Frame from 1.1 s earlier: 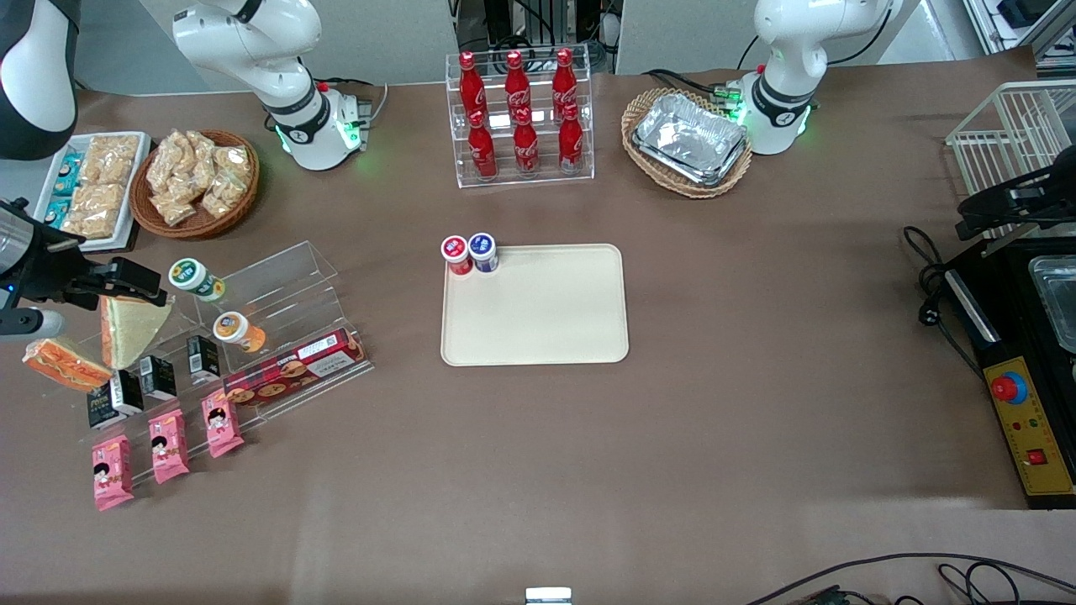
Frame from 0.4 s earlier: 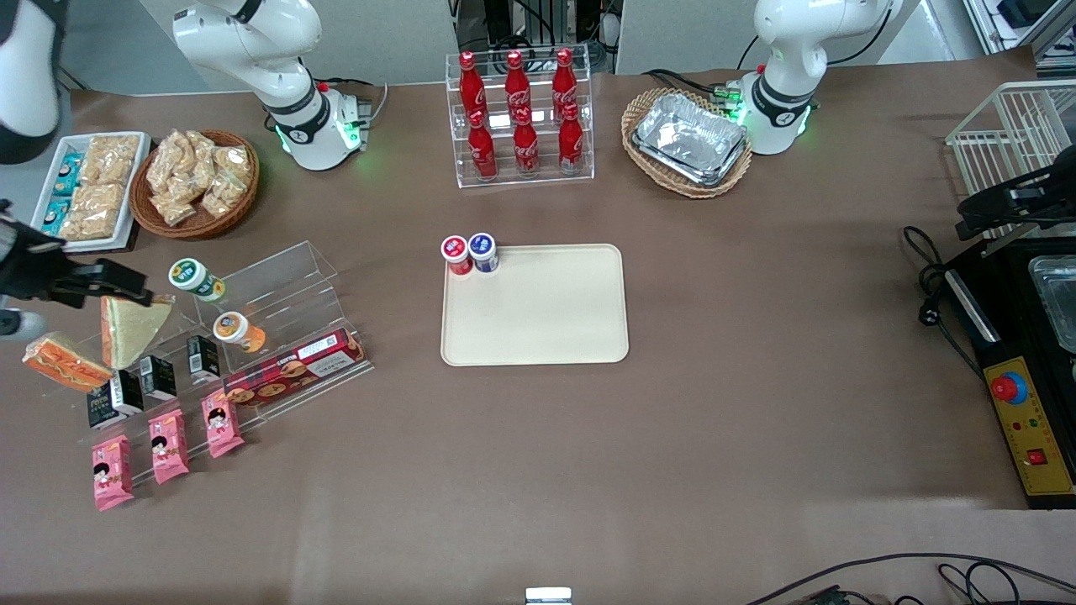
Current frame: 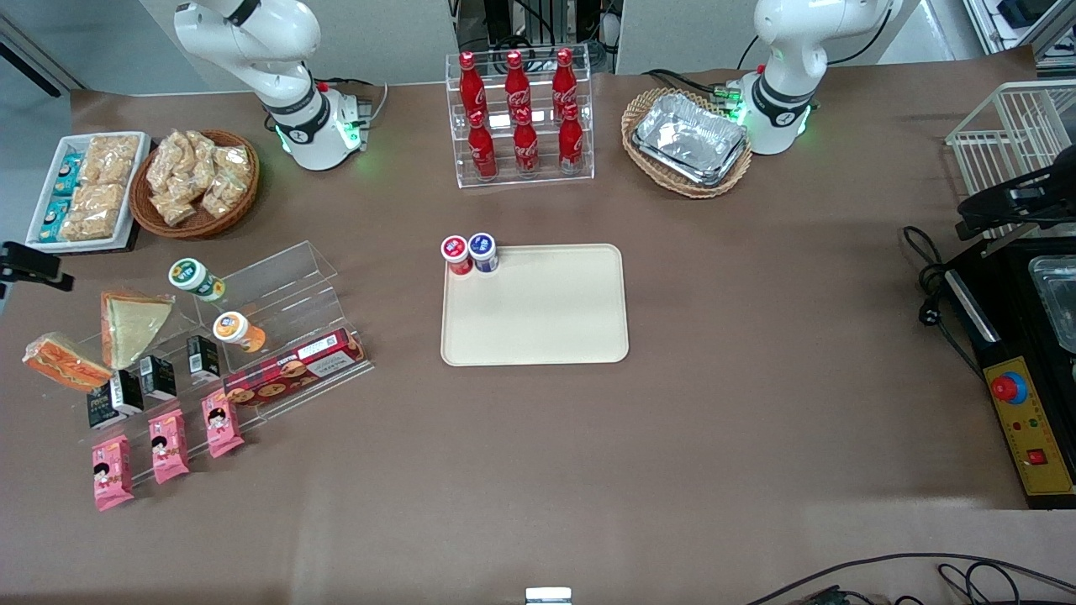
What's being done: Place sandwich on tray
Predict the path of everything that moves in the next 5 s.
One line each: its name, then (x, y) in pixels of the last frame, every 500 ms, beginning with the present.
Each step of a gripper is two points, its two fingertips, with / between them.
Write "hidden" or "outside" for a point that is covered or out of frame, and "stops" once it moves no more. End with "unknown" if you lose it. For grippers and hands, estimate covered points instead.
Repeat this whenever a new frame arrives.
gripper: (9, 293)/(71, 286) outside/(37, 276) outside/(39, 283) (5, 267)/(37, 303) outside/(26, 292) outside/(28, 300) outside/(52, 306) (16, 360)/(67, 327) (35, 368)/(82, 335) (53, 365)/(81, 344) (39, 366)/(59, 351)

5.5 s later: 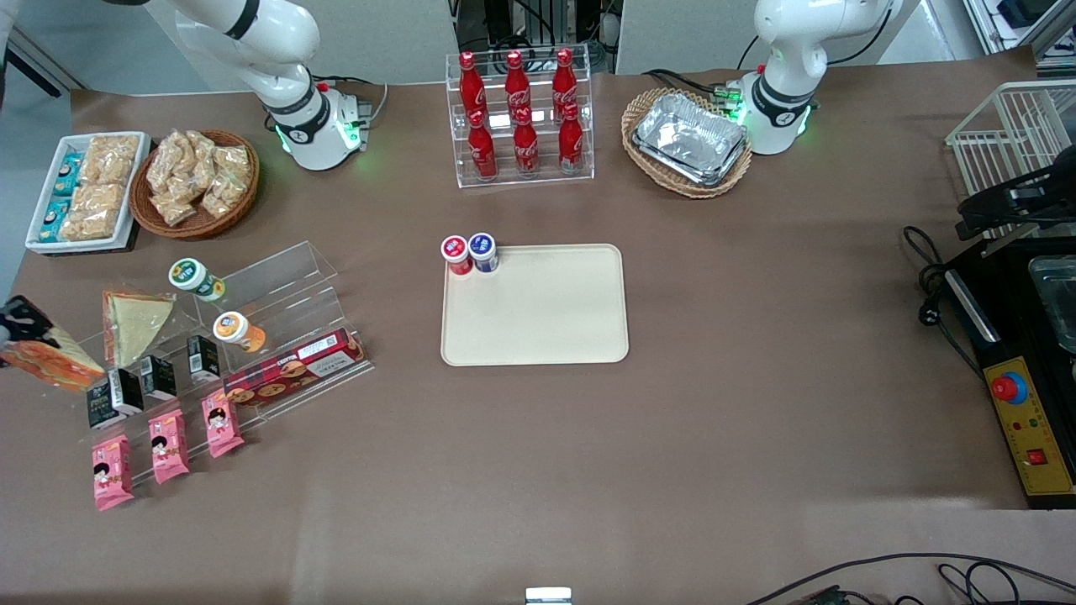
wrapped sandwich with orange filling: (54, 360) (180, 352) (321, 333) (411, 328) (501, 323) (525, 326) (524, 335) stops
gripper: (35, 362)/(56, 345) (157, 351)/(176, 334) (299, 331)/(315, 313) (421, 338)/(433, 319) (513, 330)/(518, 316) (531, 331)/(534, 316) (530, 343)/(535, 324) (528, 358)/(539, 317) (488, 375)/(513, 331) (346, 377)/(397, 341) (204, 345)/(270, 327)

